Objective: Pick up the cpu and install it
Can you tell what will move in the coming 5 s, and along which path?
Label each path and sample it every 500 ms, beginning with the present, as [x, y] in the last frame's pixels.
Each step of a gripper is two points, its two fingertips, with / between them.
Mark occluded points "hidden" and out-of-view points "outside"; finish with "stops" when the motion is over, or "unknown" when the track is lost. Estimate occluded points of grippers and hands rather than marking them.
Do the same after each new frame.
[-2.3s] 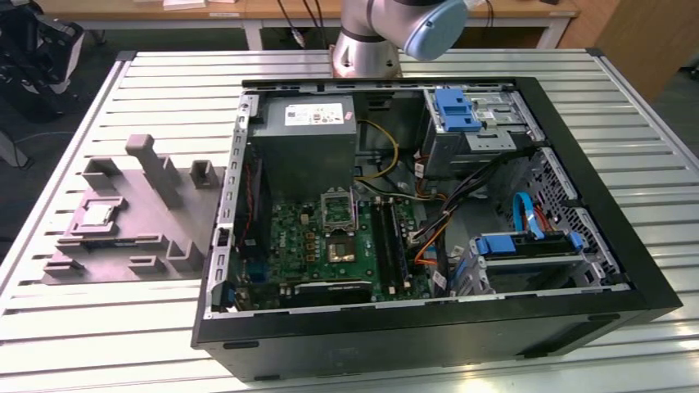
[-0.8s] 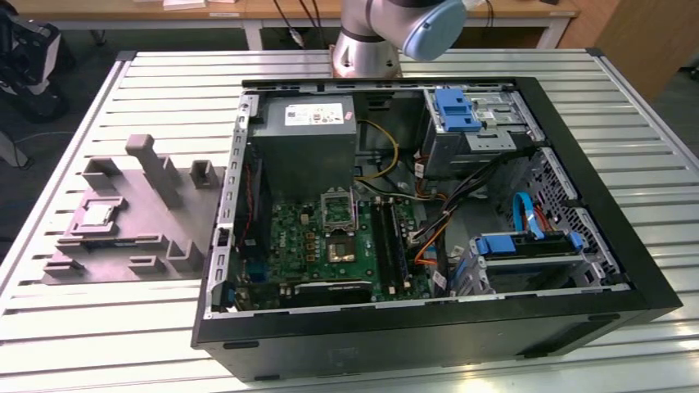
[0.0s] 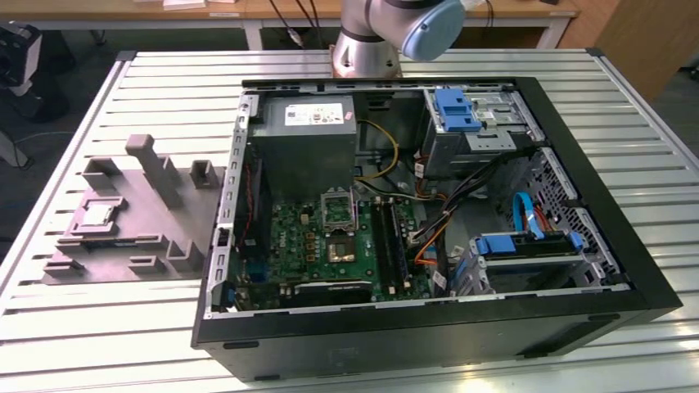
gripper: [35, 123]/[34, 123] [23, 124]/[22, 124] [16, 125]/[15, 125] [15, 125]/[15, 125] [15, 125]/[15, 125] [16, 125]/[14, 125] [25, 124]/[4, 125] [32, 123]/outside [39, 123]/outside stops

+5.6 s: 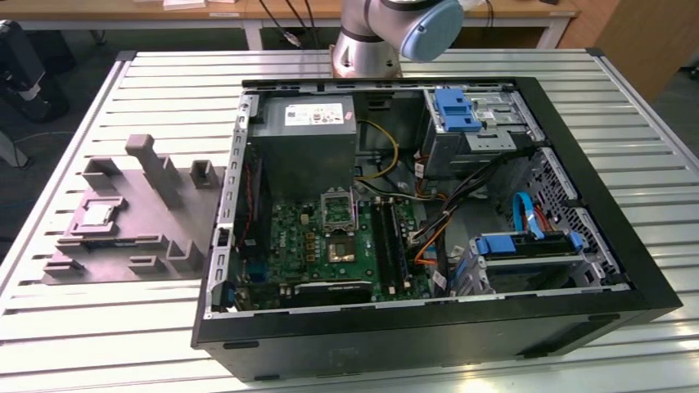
gripper: [43, 127]/outside [44, 128]/outside [45, 129]/outside [46, 130]/outside [48, 133]/outside [51, 138]/[3, 140] [53, 144]/[6, 146] stops

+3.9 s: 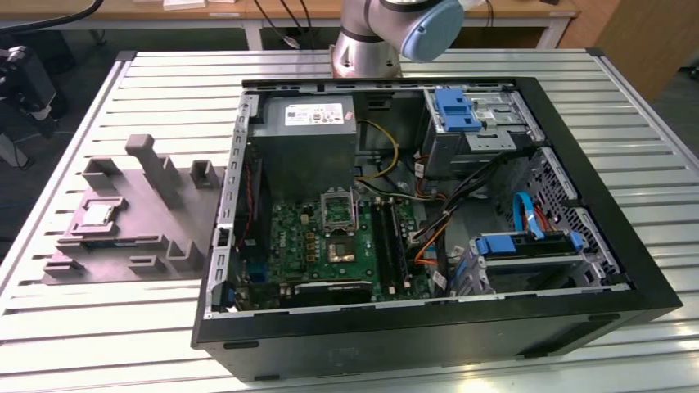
gripper: [53, 144]/[6, 147] [53, 144]/[6, 147] [53, 144]/[6, 147] [55, 148]/[8, 151] [57, 152]/[10, 155] [58, 152]/[10, 155] [58, 152]/[10, 156] [59, 154]/[12, 157] [61, 156]/[15, 159] stops

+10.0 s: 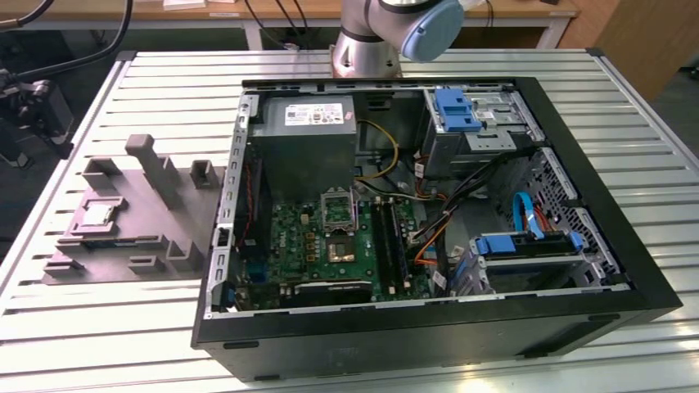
gripper: [70, 165]/[24, 168] [70, 166]/[25, 169] [71, 167]/[26, 170] [72, 169]/[27, 172] [73, 173]/[29, 176] [75, 176]/[31, 179] stops

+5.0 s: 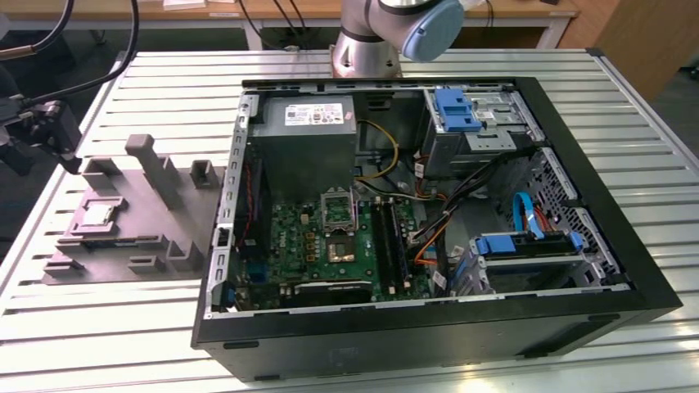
gripper: [79, 180]/[35, 183] [80, 181]/[37, 184] [83, 183]/[39, 186] [87, 187]/[45, 189] [91, 191]/[49, 194] [95, 195]/[54, 197] [98, 198]/[57, 201] [100, 200]/[60, 203] stops

